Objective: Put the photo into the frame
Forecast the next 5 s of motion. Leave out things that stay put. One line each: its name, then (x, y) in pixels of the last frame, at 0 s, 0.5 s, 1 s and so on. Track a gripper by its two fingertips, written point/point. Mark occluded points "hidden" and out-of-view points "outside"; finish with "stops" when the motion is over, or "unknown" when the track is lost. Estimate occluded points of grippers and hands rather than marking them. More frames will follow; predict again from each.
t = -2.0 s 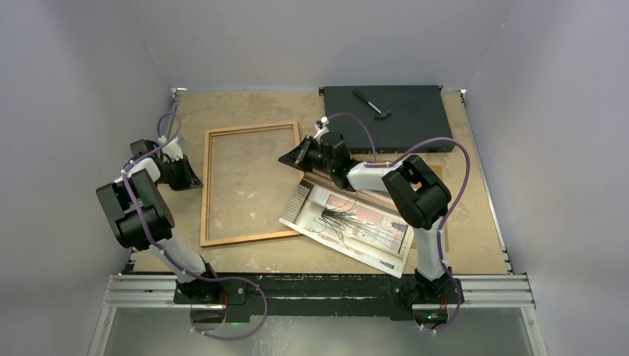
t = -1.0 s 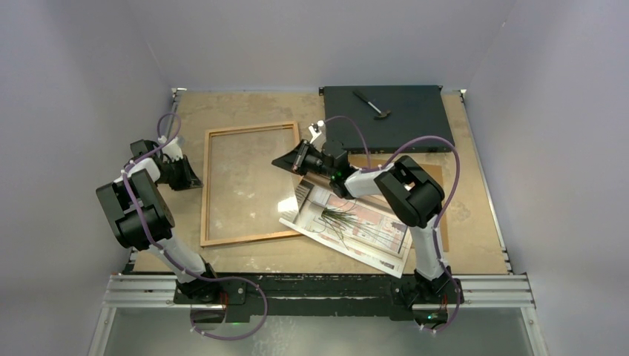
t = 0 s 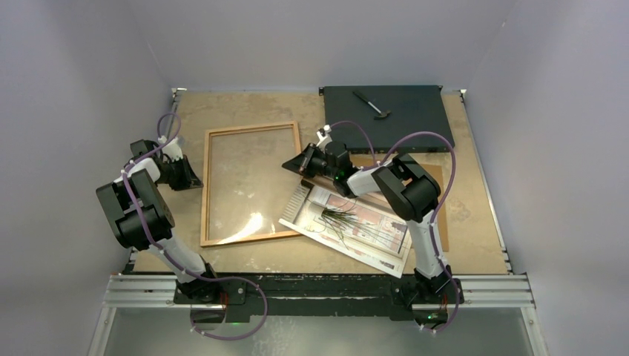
robot's right gripper: (284, 165)/(284, 165) (284, 164)/(284, 164) (285, 161)/(285, 161) (284, 161)/(284, 161) (278, 157)/(278, 157) (276, 154)/(276, 154) (276, 159)/(276, 159) (269, 155)/(269, 155) (272, 161)/(272, 161) (274, 162)/(274, 162) (279, 167)/(279, 167)

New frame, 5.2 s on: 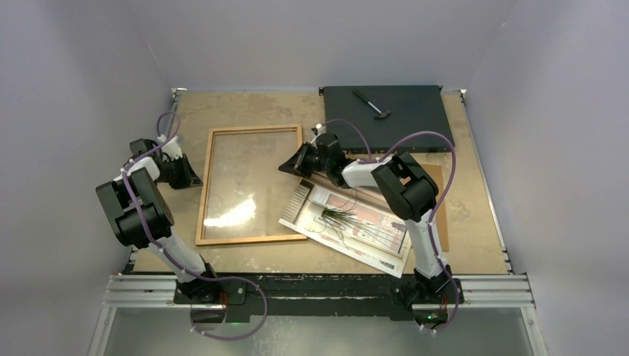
robot's right gripper: (279, 169)/(279, 169) (267, 171)/(282, 178) (293, 160)/(315, 166) (349, 167)/(372, 178) (394, 184)/(414, 203) (397, 211)/(419, 231) (374, 187)/(399, 201) (342, 165)/(363, 174) (340, 163)/(361, 172) (327, 166)/(349, 173) (320, 152)/(344, 154)

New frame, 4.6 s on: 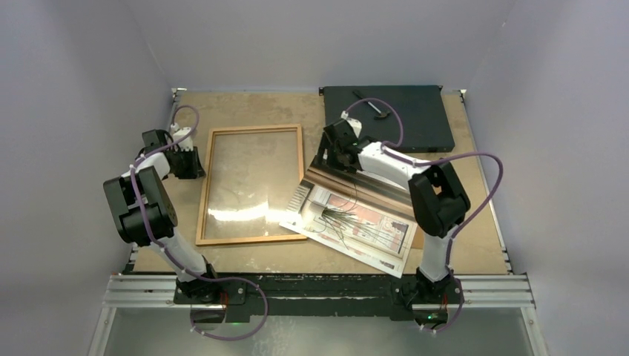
photo print with white back: (356, 211) (356, 211) (355, 211) (354, 211) (355, 212) (359, 214) (355, 202) (343, 179) (330, 156) (321, 144) (310, 136)
robot's left gripper: (201, 175)/(204, 175) (201, 175)/(204, 175) (201, 175)/(204, 175) (199, 175)/(202, 175) (199, 175)/(202, 175) (199, 175)/(202, 175) (199, 175)/(202, 175) (198, 175)/(203, 175) (188, 171)/(201, 170) (176, 169)/(190, 166) (175, 170)/(189, 167)
robot's right gripper: (321, 161)/(344, 167) (321, 150)/(344, 152) (307, 154)/(329, 153) (308, 156)/(329, 155) (312, 159)/(327, 158) (319, 160)/(323, 159) (334, 155)/(335, 155) (338, 147)/(338, 147) (311, 95)/(311, 95) (279, 81)/(279, 81) (333, 91)/(333, 91)

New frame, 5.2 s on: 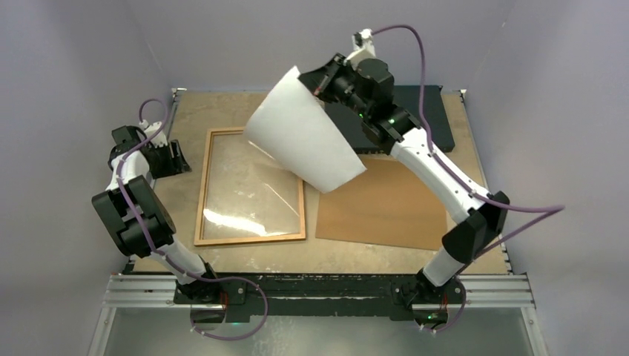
photo print with white back: (302, 133) (298, 116) (289, 112) (263, 121) (263, 142) (287, 150) (310, 158) (305, 170) (298, 181) (292, 191) (292, 191)
robot's right gripper: (300, 76)/(300, 76) (289, 57)/(289, 57) (263, 56)/(263, 56) (234, 73)/(234, 73) (271, 80)/(271, 80) (325, 89)/(325, 89) (366, 112)/(366, 112) (383, 127)/(383, 127) (364, 145)/(364, 145) (338, 161)/(361, 172) (296, 132)/(316, 125)

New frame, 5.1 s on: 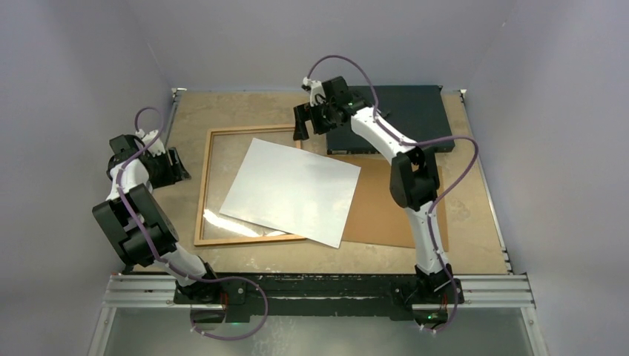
robot's left gripper: (175, 181)/(189, 176) (177, 183)/(190, 179) (176, 187)/(190, 184) (176, 187)/(189, 184) (177, 188)/(190, 185) (177, 188)/(190, 185) (181, 192)/(193, 190) stops
robot's right gripper: (296, 137)/(315, 130) (304, 144)/(319, 137) (297, 149)/(309, 142) (296, 157)/(304, 152) (305, 158)/(307, 157) (311, 157)/(311, 157) (313, 148)/(313, 148) (314, 140)/(314, 140) (303, 134)/(316, 139) (297, 153)/(313, 150) (296, 163)/(308, 158)

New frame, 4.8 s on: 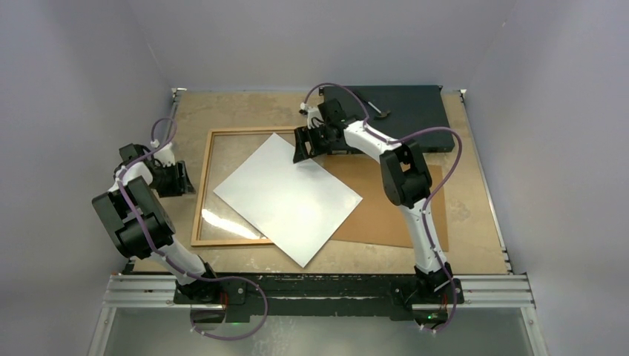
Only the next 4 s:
photo print with white back: (288, 199) (286, 202) (285, 205) (287, 194) (290, 191) (285, 202) (284, 199) (286, 180) (267, 174)
robot's right gripper: (295, 161)/(309, 157) (304, 168)/(310, 166) (312, 167)/(312, 167) (310, 150)/(310, 150) (310, 145)/(310, 145) (302, 163)/(309, 166) (304, 176)/(304, 176) (309, 159)/(309, 159) (286, 161)/(286, 161)

